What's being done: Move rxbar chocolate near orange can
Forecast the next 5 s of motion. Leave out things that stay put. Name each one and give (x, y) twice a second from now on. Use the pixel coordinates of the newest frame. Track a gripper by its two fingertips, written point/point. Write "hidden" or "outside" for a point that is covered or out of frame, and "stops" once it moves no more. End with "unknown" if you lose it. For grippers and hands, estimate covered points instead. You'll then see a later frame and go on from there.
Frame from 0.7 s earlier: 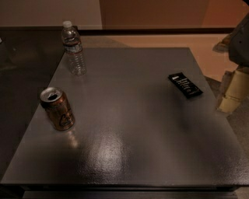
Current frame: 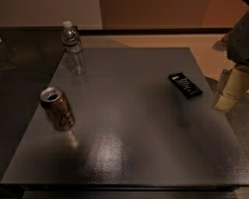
black rxbar chocolate: (185, 85) (185, 85) (185, 85) (185, 85) (185, 85) (185, 85) (185, 85) (185, 85) (185, 86) (184, 86) (180, 86)
robot gripper: (218, 111)/(213, 47) (204, 106)/(207, 61) (190, 100)/(200, 75) (182, 96)/(198, 71) (176, 93)/(198, 66) (172, 94)/(197, 67) (169, 94)/(195, 69) (167, 95)/(194, 71) (168, 94)/(191, 74) (174, 91)/(187, 79) (174, 88)/(183, 80)

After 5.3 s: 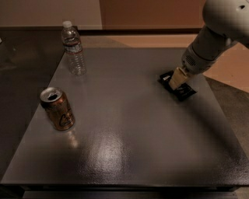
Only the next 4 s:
black rxbar chocolate: (177, 85) (162, 83) (145, 87) (131, 96) (118, 101) (107, 104) (96, 107) (96, 109) (95, 111)
robot gripper: (172, 87)/(181, 79) (158, 86)/(166, 78) (142, 91)/(149, 82) (129, 99)/(134, 89) (118, 104)/(121, 93) (107, 107)/(110, 95) (96, 111)/(98, 97) (96, 115)/(99, 93) (96, 119)/(99, 89)

